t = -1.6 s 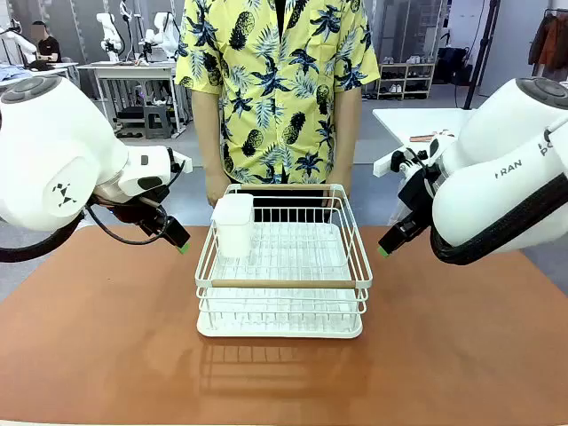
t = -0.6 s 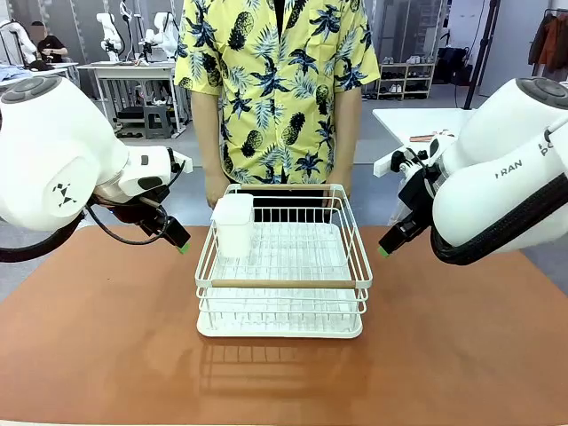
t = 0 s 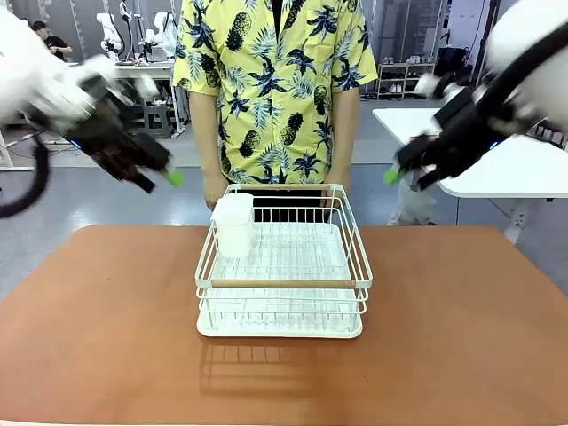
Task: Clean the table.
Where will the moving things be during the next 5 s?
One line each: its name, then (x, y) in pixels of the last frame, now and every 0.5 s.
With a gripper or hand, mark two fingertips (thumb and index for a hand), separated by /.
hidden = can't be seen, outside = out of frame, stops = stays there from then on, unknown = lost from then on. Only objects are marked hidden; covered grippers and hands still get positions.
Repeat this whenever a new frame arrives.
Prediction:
pink lint roller: hidden hidden (435, 138) (435, 138) (435, 138) (435, 138) (435, 138) (435, 135) (434, 132) (389, 137) (277, 153)
hand on the left: (224, 204)/(217, 211) (221, 205)/(214, 212) (219, 207)/(212, 213) (221, 210)/(215, 216) (244, 210)/(238, 218) (266, 211)/(261, 219) (328, 196)/(321, 204) (315, 195)/(308, 203) (302, 193)/(295, 201) (281, 180)/(276, 188) (249, 147)/(246, 157)
hand on the right: (325, 203)/(330, 212) (320, 202)/(325, 211) (316, 200)/(320, 209) (316, 196)/(319, 205) (329, 184)/(331, 193) (343, 172)/(344, 181) (411, 129)/(422, 129) (417, 130)/(423, 132) (423, 131)/(423, 136) (384, 137)/(384, 143) (280, 147)/(285, 154)
robot's left gripper: (180, 186)/(154, 190) (47, 114)/(42, 154) outside outside stops
robot's right gripper: (419, 187)/(389, 180) (498, 158)/(486, 117) outside outside stops

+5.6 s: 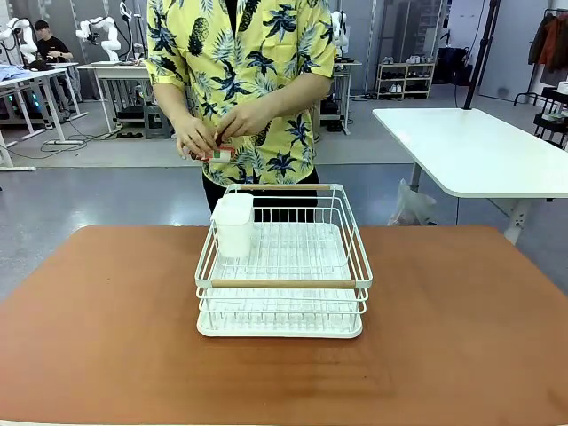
pink lint roller: (216, 152) (166, 133) (107, 138) (108, 136) (118, 145) (117, 148) (113, 149) (109, 150) (105, 152) stops
hand on the left: (216, 147)/(209, 157) (163, 134)/(157, 147) (108, 132)/(96, 149) (109, 129)/(100, 148) (118, 137)/(108, 157) (117, 140)/(106, 161) (113, 142)/(101, 161) (109, 143)/(97, 162) (104, 146)/(91, 164) (103, 148)/(89, 166) (102, 148)/(86, 167)
hand on the right: (219, 131)/(222, 141) (285, 159)/(290, 169) (365, 196)/(368, 205) (364, 209)/(365, 219) (367, 209)/(369, 218) (363, 209)/(365, 218) (356, 208)/(359, 217) (349, 207)/(352, 216) stops
robot's left gripper: outside outside outside outside outside outside (44, 92)/(17, 136) (70, 119)/(45, 161) (87, 123)/(66, 164) (87, 139)/(76, 159) (84, 146)/(83, 148)

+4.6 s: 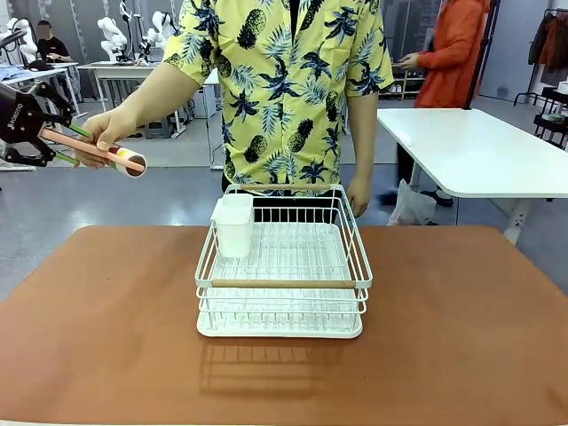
white wire dish rack: (282, 264) (282, 264) (282, 264) (282, 264) (282, 264) (282, 264) (283, 259) (290, 238) (300, 205) (311, 175) (340, 158)
hand on the left: (102, 147)/(88, 166) (102, 148)/(85, 167) (92, 138)/(74, 166) (141, 170)/(129, 190) (190, 201)/(185, 213) (214, 214)/(209, 229) (220, 204)/(212, 221) (230, 187)/(219, 202) (240, 168)/(228, 181) (246, 157)/(236, 168) (260, 147)/(254, 168)
hand on the right: (350, 208)/(353, 217) (350, 208)/(353, 217) (349, 208)/(353, 217) (349, 208)/(354, 218) (349, 209)/(355, 220) (351, 212)/(358, 227) (336, 209)/(352, 222) (335, 194)/(355, 207) (345, 172)/(362, 190) (351, 157)/(365, 173) (355, 148)/(368, 159)

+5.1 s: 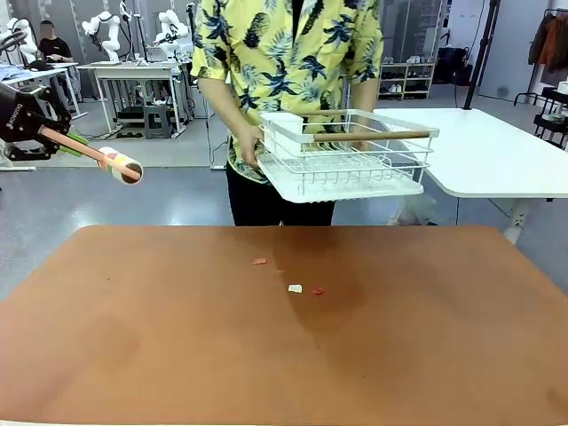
white wire dish rack: (344, 155) (296, 137) (273, 137) (296, 135) (295, 137) (288, 141) stops
pink lint roller: (102, 158) (106, 161) (144, 186) (151, 189) (202, 223) (219, 246) (246, 256) (275, 265) (311, 266) (322, 264) (287, 213)
dark red paper scrap: (319, 291) (319, 291) (319, 291) (319, 291) (319, 291) (319, 291) (319, 291) (319, 291) hidden (337, 257) (304, 209)
hand on the left: (264, 144)/(257, 168) (231, 140)/(225, 157) (236, 129)/(227, 140) (250, 129)/(242, 143) (247, 130)/(239, 146) stops
hand on the right: (354, 146)/(367, 155) (313, 126)/(327, 137) (319, 128)/(329, 142) (335, 125)/(342, 138) (326, 122)/(337, 137) (319, 128)/(331, 139) stops
robot's left gripper: (84, 143)/(79, 152) (96, 141)/(88, 146) (134, 168)/(127, 172) (139, 171)/(132, 175) (194, 207)/(188, 211) (209, 231)/(203, 235) (221, 246)/(215, 251) (262, 248)/(256, 253) (300, 250)/(294, 255) (312, 247)/(306, 251) (281, 197)/(275, 203)

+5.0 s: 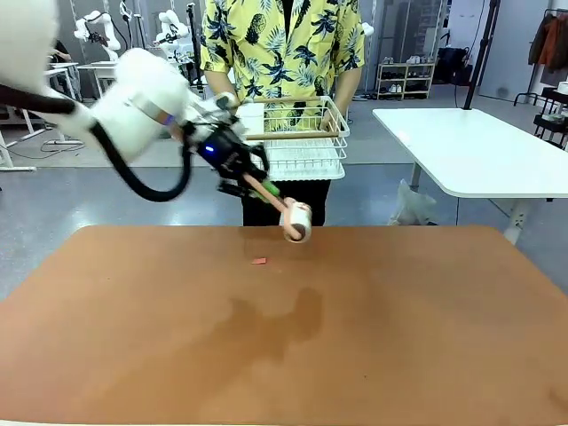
pink lint roller: (287, 213) (204, 224) (184, 225) (196, 229) (222, 244) (254, 241) (286, 235) (293, 201) (288, 195) (119, 182) (43, 201)
dark red paper scrap: (304, 209) (225, 218) (203, 219) (214, 228) hidden hidden hidden hidden hidden hidden hidden
robot's left gripper: (281, 197)/(275, 203) (169, 206)/(163, 211) (175, 208)/(170, 212) (188, 212)/(182, 215) (208, 228)/(202, 232) (252, 233)/(246, 237) (281, 227)/(275, 231) (285, 183)/(279, 188) (281, 178)/(274, 183) (128, 158)/(120, 160) (35, 176)/(24, 177)

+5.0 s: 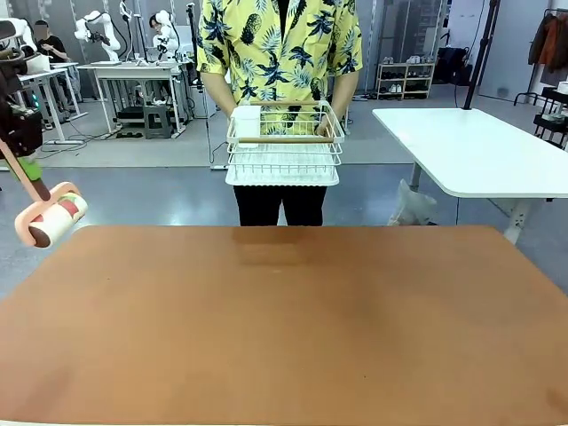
white wire dish rack: (284, 146) (280, 147) (272, 149) (263, 158) (268, 184) (285, 230) (288, 248) (286, 258) (286, 264) stops
pink lint roller: (43, 201) (41, 199) (41, 199) (41, 199) (41, 199) (41, 199) (41, 199) (41, 199) (47, 198) (61, 196) (76, 194)
hand on the left: (241, 134)/(233, 148) (239, 135)/(230, 149) (230, 134)/(221, 148) (221, 138)/(212, 153) (223, 155)/(215, 169) (225, 183)/(214, 198) (225, 192)/(215, 205) (225, 196)/(217, 205) (224, 198)/(218, 206) stops
hand on the right: (317, 132)/(328, 145) (314, 133)/(326, 146) (306, 132)/(318, 146) (295, 134)/(309, 149) (309, 153)/(322, 165) (327, 190)/(341, 201) (336, 200)/(348, 211) (343, 202)/(352, 213) (343, 203)/(350, 213) (335, 201)/(341, 212) (326, 199)/(331, 210)
robot's left gripper: (35, 176)/(24, 177) (33, 174)/(23, 174) (33, 174)/(23, 174) (33, 174)/(23, 174) (33, 174)/(23, 174) (33, 174)/(23, 174) (33, 174)/(23, 174) (33, 174)/(23, 174) (33, 174)/(23, 174) (33, 174)/(23, 175) (59, 174)/(46, 177)

